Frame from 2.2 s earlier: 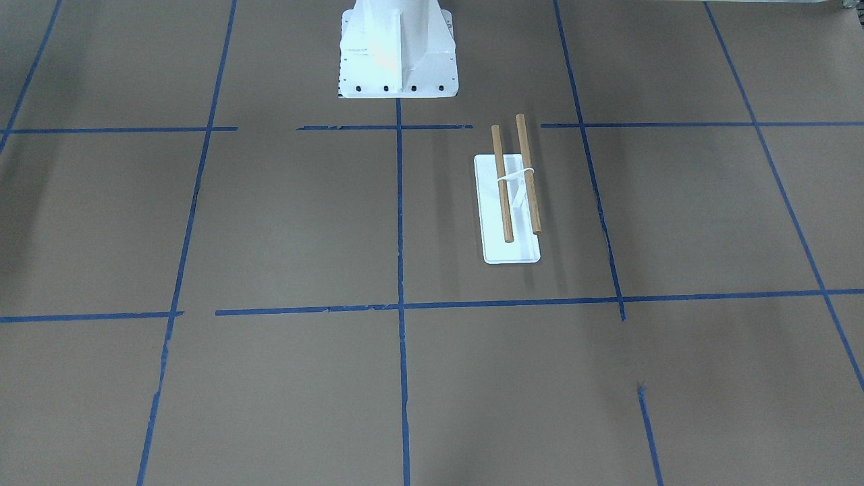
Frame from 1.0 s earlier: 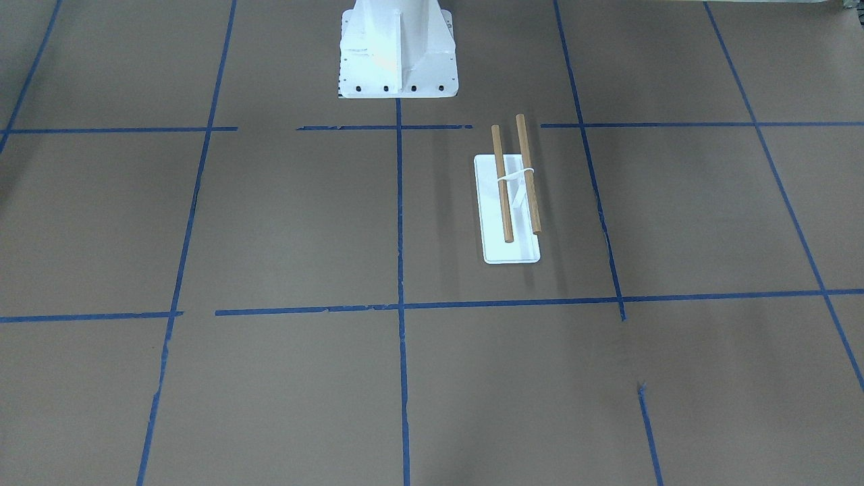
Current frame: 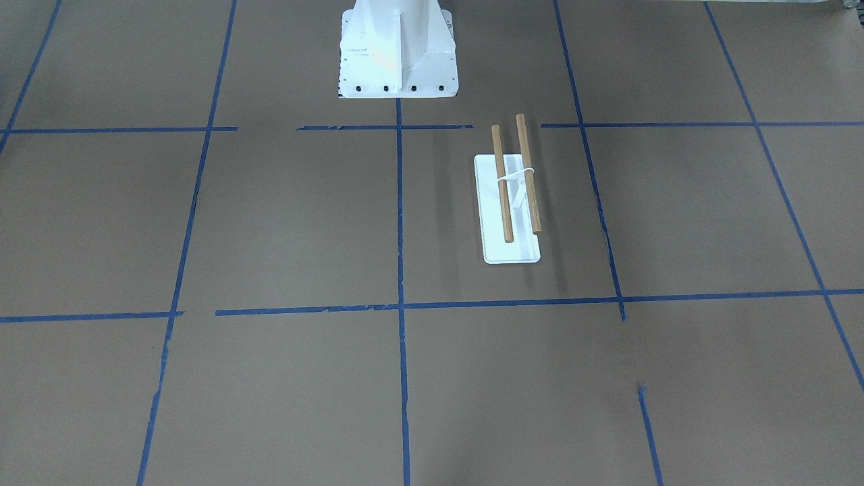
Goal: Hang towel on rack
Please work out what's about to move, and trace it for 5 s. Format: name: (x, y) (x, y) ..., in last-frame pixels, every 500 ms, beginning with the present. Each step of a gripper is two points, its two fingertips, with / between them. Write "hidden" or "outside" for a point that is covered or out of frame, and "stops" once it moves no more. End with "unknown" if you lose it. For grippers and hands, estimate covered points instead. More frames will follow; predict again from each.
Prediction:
purple towel: hidden hidden hidden hidden hidden hidden hidden hidden hidden (74, 309) (231, 237)
robot's left gripper: outside outside outside outside outside outside outside outside outside outside (839, 221)/(798, 203)
robot's right gripper: outside outside outside outside outside outside outside outside outside outside (222, 222)/(215, 225)

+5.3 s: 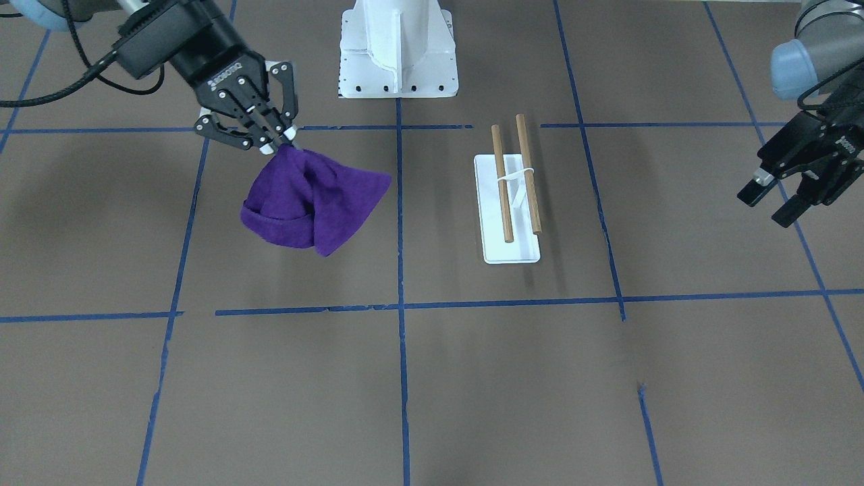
purple towel: (312, 200) (356, 158) (401, 116) (421, 95) (418, 93) (415, 93) (412, 92) (408, 93) (404, 94) (418, 122) (431, 150)
robot's left gripper: (778, 225)/(745, 205) (615, 212)/(581, 189) (537, 190)/(507, 175) (488, 167)/(457, 154) (471, 147)/(437, 133) (461, 139)/(426, 123) (451, 137)/(418, 122) (434, 134)/(426, 130) (431, 129)/(429, 129) stops
robot's right gripper: (304, 162)/(298, 166) (402, 90)/(397, 95) (417, 66)/(412, 71) (416, 58)/(410, 63) (415, 57)/(410, 62) (414, 55)/(409, 60) (413, 54)/(408, 60) (413, 55)/(408, 60) (417, 45)/(402, 61) (422, 21)/(375, 70) (375, 15)/(325, 64)

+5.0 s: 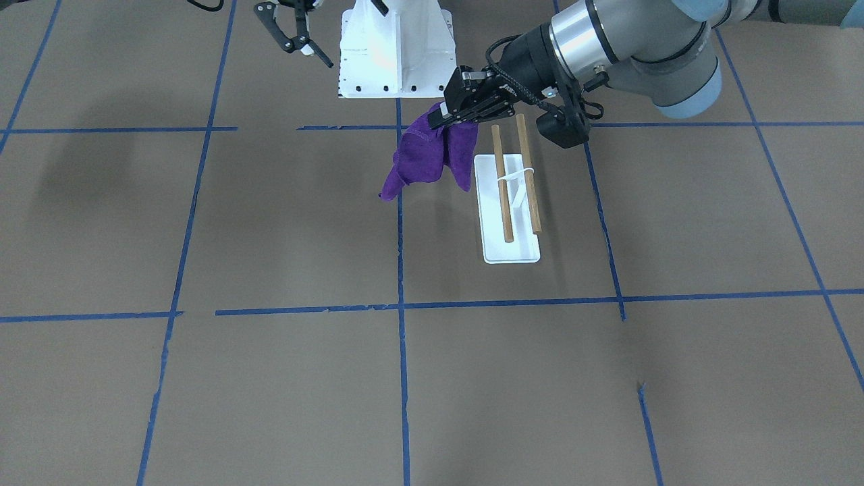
purple towel: (432, 150) (415, 143) (399, 137) (404, 139) (409, 142) (437, 153) (479, 168) (506, 175) (521, 182) (504, 185) (505, 185)
robot's left gripper: (431, 125)/(429, 124) (422, 116)/(420, 116) (378, 88)/(377, 87) (354, 83)/(353, 82) (395, 98)/(393, 98) (457, 121)/(455, 121) (529, 140)/(528, 140) (591, 159)/(590, 160) (612, 176)/(610, 177) (626, 184)/(607, 190) (657, 179)/(609, 192)
robot's right gripper: (379, 16)/(329, 65) (233, 47)/(173, 86) (18, 119)/outside outside outside outside outside outside stops

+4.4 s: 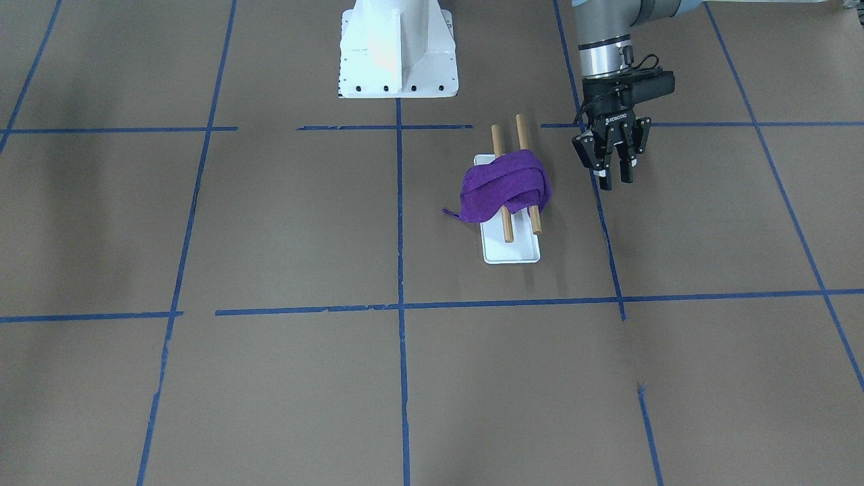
robot's left gripper: (624, 184)/(608, 190) (649, 177)/(604, 191) (719, 191)/(661, 201) (816, 217)/(750, 219) outside/(846, 215) outside outside outside outside stops

